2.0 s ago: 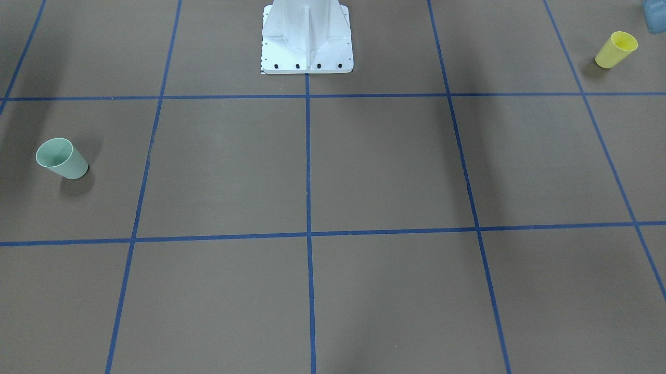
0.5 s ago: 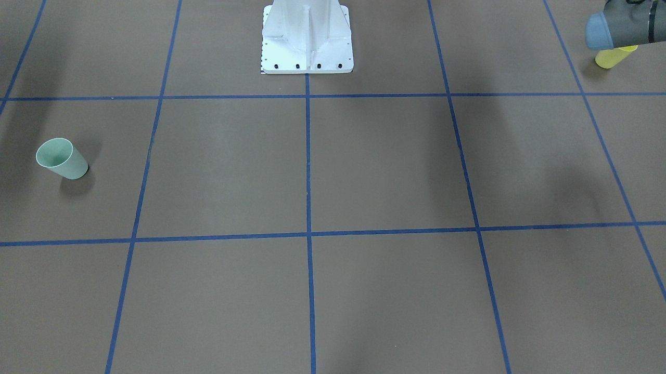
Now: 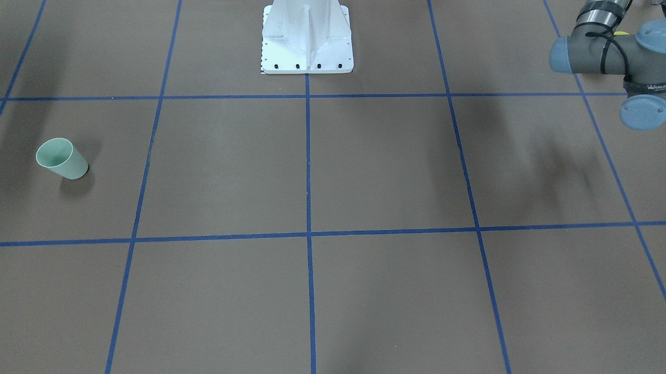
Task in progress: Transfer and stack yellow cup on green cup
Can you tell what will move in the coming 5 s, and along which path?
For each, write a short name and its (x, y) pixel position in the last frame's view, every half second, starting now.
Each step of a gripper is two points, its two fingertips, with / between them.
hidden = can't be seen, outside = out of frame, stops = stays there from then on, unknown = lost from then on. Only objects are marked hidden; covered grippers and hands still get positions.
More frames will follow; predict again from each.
robot's left gripper: outside (638, 49)/(665, 69) (621, 50)/(649, 64) (616, 52)/(644, 64) (609, 56)/(637, 66) (596, 56)/(623, 65) (598, 49)/(624, 57) (603, 44)/(629, 52) (608, 39)/(634, 48) (611, 38)/(637, 46) (613, 38)/(632, 45)

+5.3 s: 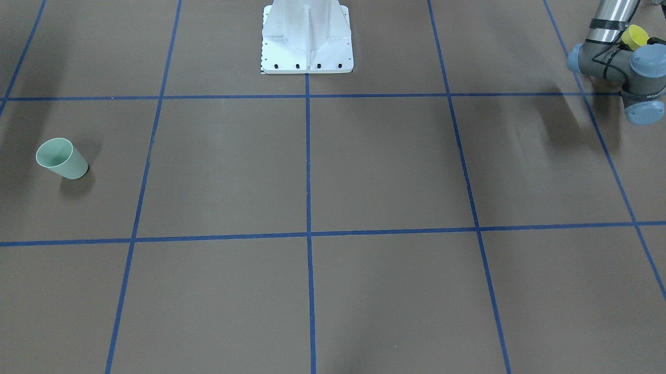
yellow cup: (629, 43) (648, 26) hidden hidden hidden hidden hidden hidden hidden hidden hidden
robot's left gripper: (617, 36)/(636, 44) (639, 16)/(657, 27) outside outside outside outside outside outside outside outside outside

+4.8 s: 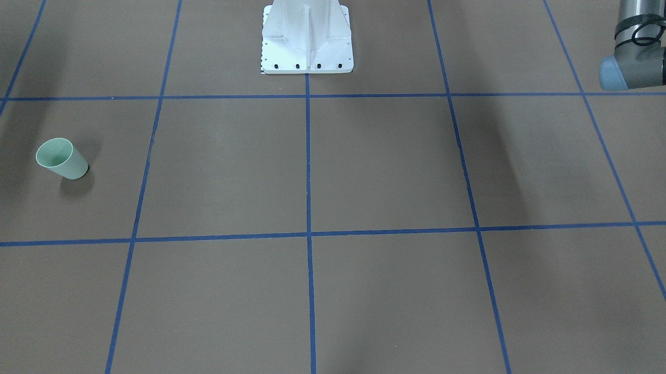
yellow cup: hidden hidden hidden hidden (661, 191) (594, 165) (521, 136) (450, 108) (379, 80) (347, 72) (343, 77)
robot's left gripper: outside outside outside outside outside (623, 192)/(582, 176) (529, 167)/(499, 143) (422, 126)/(409, 97) (351, 92)/(348, 65) (334, 95)/(331, 68) (333, 102)/(329, 74)
robot's right gripper: outside outside outside outside outside outside outside outside outside outside (65, 113)/(28, 129)

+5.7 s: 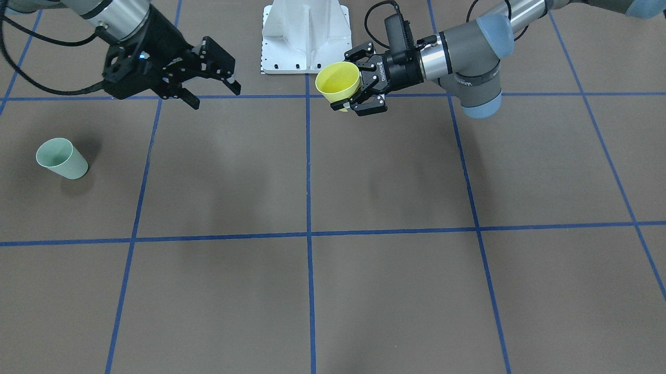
yellow cup: (338, 84) (337, 84) (336, 83) (337, 80) (339, 75) (340, 72) (340, 72) (340, 72) (340, 71) (339, 70) (329, 78)
robot's left gripper: (330, 106)/(326, 79) (329, 107)/(325, 80) (327, 106)/(322, 80) (327, 100)/(323, 73) (329, 93)/(326, 66) (329, 92)/(326, 65) (328, 90)/(325, 64) (328, 89)/(325, 63) (328, 91)/(325, 65) (326, 90)/(324, 64) (330, 95)/(326, 59)
robot's right gripper: (238, 93)/(200, 107) (298, 74)/(258, 84) (323, 66)/(282, 77) (330, 65)/(289, 77) (331, 63)/(290, 75) (332, 65)/(293, 76) (335, 68)/(300, 78) (339, 72)/(313, 79) (336, 75)/(316, 80) (328, 79)/(321, 81) (324, 82)/(321, 82)

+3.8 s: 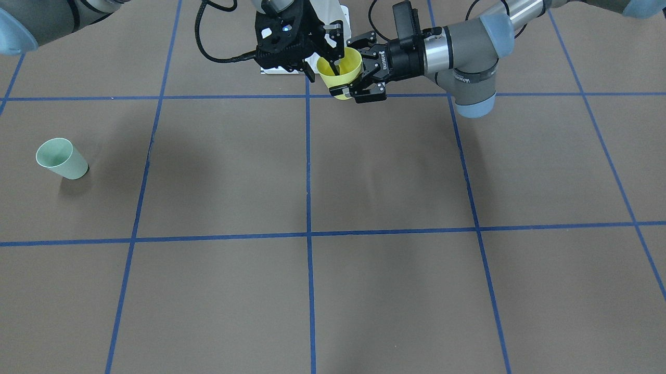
yellow cup: (340, 72) (339, 71) (336, 71) (318, 90) (299, 108) (256, 130) (200, 153) (144, 177) (93, 173) (50, 157) (27, 146)
robot's left gripper: (328, 90)/(326, 64) (328, 91)/(325, 65) (328, 92)/(324, 60) (331, 97)/(327, 61) (332, 101)/(328, 65) (356, 139)/(340, 104) (431, 202)/(400, 171) (523, 221)/(483, 198) (650, 211)/(600, 198) outside outside
robot's right gripper: (337, 74)/(315, 80) (329, 78)/(322, 80) (326, 80)/(322, 81) (319, 85)/(317, 85) (291, 107)/(289, 107) (239, 142)/(237, 142) (176, 170)/(173, 170) (124, 180)/(122, 180) (71, 177)/(69, 177) (14, 162)/(11, 162) (1, 151)/outside

